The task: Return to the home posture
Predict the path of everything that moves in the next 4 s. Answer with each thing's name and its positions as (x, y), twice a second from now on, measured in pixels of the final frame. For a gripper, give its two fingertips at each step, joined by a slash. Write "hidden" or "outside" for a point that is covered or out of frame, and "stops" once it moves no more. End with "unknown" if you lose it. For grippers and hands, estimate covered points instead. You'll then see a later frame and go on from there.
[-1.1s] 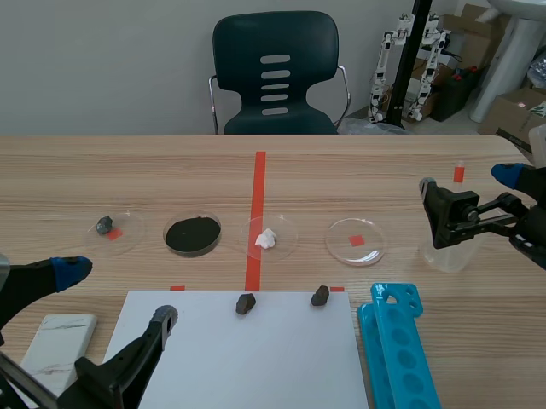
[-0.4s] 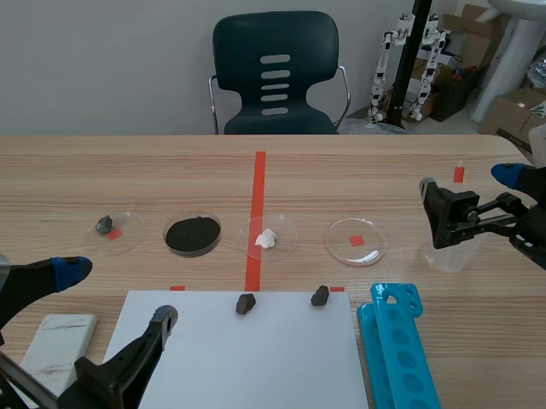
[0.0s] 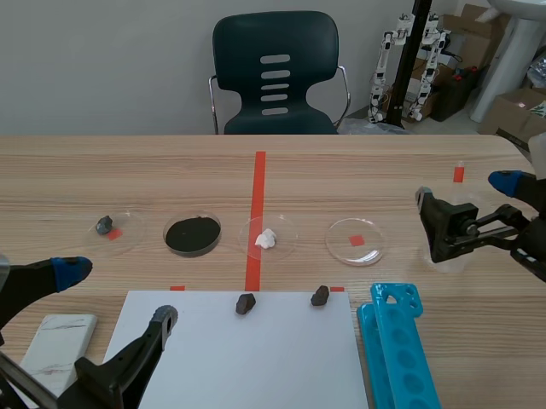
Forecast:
robot's left gripper: (89, 275)/(163, 323) (89, 275)/(163, 323) (32, 242)/(123, 281) (39, 272)/(130, 326) stops
robot's right gripper: (425, 191)/(495, 176) (396, 200)/(484, 152) (365, 276)/(462, 201) (361, 289)/(462, 206) (377, 270)/(482, 197) stops

